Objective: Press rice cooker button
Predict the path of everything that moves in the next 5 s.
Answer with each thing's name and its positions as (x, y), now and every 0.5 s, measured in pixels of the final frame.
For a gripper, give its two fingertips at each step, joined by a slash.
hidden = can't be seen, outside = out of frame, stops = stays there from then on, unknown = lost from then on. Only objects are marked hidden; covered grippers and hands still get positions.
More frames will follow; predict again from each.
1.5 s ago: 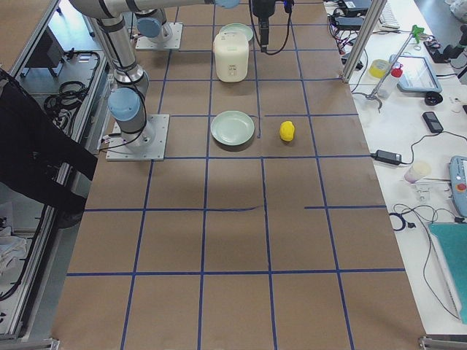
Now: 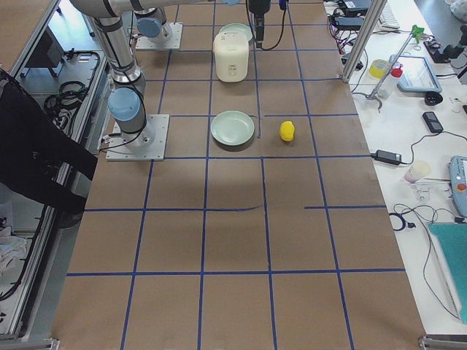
white rice cooker lid: (231, 42) (231, 42) (231, 42) (231, 42) (231, 42) (231, 42) (231, 42) (231, 41) (231, 40) (231, 36) (231, 27)
black robot gripper: (259, 48)/(259, 47) (248, 46)/(248, 45) (238, 44)/(238, 43) (233, 44)/(233, 43) (233, 47)/(233, 46) (233, 48)/(233, 46) (233, 48)/(233, 47) (233, 49)/(233, 48) (236, 46)/(236, 44) (243, 44)/(243, 43) (257, 46)/(257, 44)

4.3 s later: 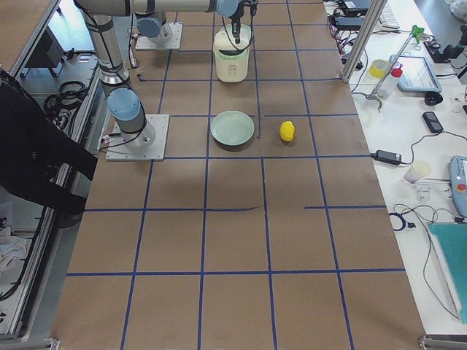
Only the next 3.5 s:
white rice cooker lid: (231, 39) (231, 31) (231, 22) (231, 18) stops
black robot gripper: (238, 44)/(238, 42) (251, 45)/(251, 44) (265, 47)/(265, 45) stops

